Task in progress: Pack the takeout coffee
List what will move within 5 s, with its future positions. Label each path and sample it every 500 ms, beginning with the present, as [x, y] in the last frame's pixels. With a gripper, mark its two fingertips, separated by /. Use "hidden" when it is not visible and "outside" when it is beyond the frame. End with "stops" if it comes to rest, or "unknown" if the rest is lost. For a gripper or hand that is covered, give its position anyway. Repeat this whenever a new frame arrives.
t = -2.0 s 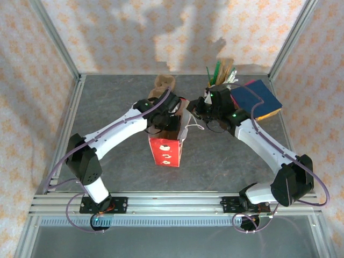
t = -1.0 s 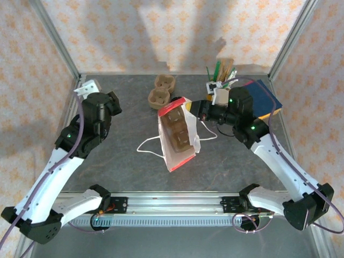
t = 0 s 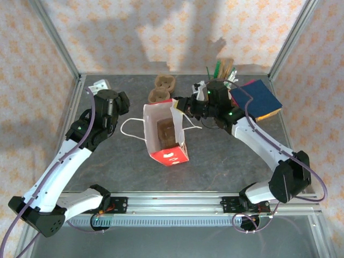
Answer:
red paper bag: [165, 133] [168, 131] [171, 129] [174, 127] stops
robot's left gripper: [110, 100]/[122, 95] [111, 101]/[122, 96] [110, 100]/[122, 96] [109, 102]/[122, 97] [115, 102]/[129, 99] [115, 103]/[129, 99] [115, 103]/[129, 99] [115, 103]/[129, 99] [115, 103]/[129, 100] [117, 104]/[131, 100] [118, 104]/[132, 101]
robot's right gripper: [174, 106]/[175, 107] [182, 102]/[183, 103] [198, 90]/[207, 97] [237, 95]/[253, 106] [241, 113]/[258, 122] [241, 118]/[256, 125] [240, 117]/[255, 124] [240, 117]/[253, 123] stops

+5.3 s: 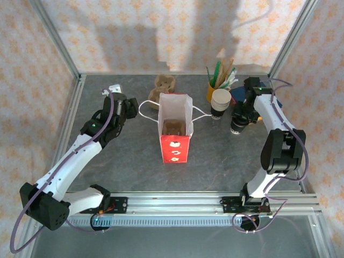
black lidded coffee cup: [239, 122] [224, 130] [215, 135] [214, 136] [214, 136] [213, 134] [213, 131] [213, 128] [215, 105] [201, 90] [187, 90]
robot's left gripper: [118, 104]/[132, 101] [118, 104]/[132, 101] [118, 104]/[132, 100] [119, 104]/[132, 100] [118, 104]/[132, 100] [119, 104]/[132, 100] [119, 104]/[133, 101] [119, 104]/[133, 101] [119, 104]/[132, 100] [119, 106]/[133, 103] [123, 116]/[135, 113]
robot's right gripper: [235, 116]/[248, 120] [220, 125]/[233, 127] [209, 131]/[223, 132] [207, 130]/[223, 131] [207, 131]/[223, 132] [208, 132]/[223, 133] [208, 132]/[222, 133] [209, 128]/[223, 129] [212, 98]/[226, 100] [203, 84]/[217, 87] [184, 87]/[198, 88]

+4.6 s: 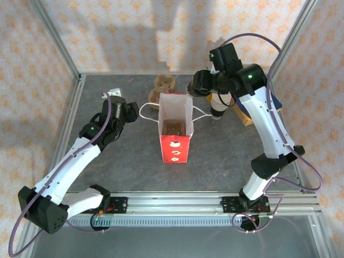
black lidded coffee cup: [198, 88] [186, 91] [178, 103] [176, 114] [178, 119] [180, 124] [178, 130] [178, 131] stops
robot's left gripper: [120, 108]/[133, 105] [123, 116]/[135, 113] [124, 118]/[136, 115] [139, 137]/[150, 134] [156, 144]/[166, 143] [154, 143]/[165, 142] [153, 144]/[165, 144] stops
robot's right gripper: [197, 83]/[211, 85] [184, 87]/[197, 88] [176, 100]/[189, 101] [172, 112]/[186, 112] [174, 116]/[188, 116] [175, 121]/[188, 119] [173, 127]/[185, 125] [173, 130]/[186, 128] [173, 131]/[186, 129] stops

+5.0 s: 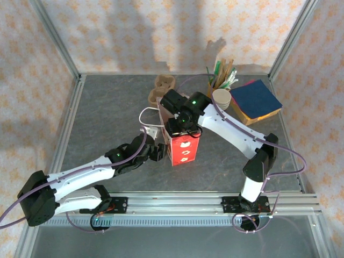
robot's right gripper: [173, 133]/[186, 131] [174, 134]/[186, 132] [176, 135]/[188, 133] [174, 131]/[186, 129] [176, 137]/[188, 133] stops

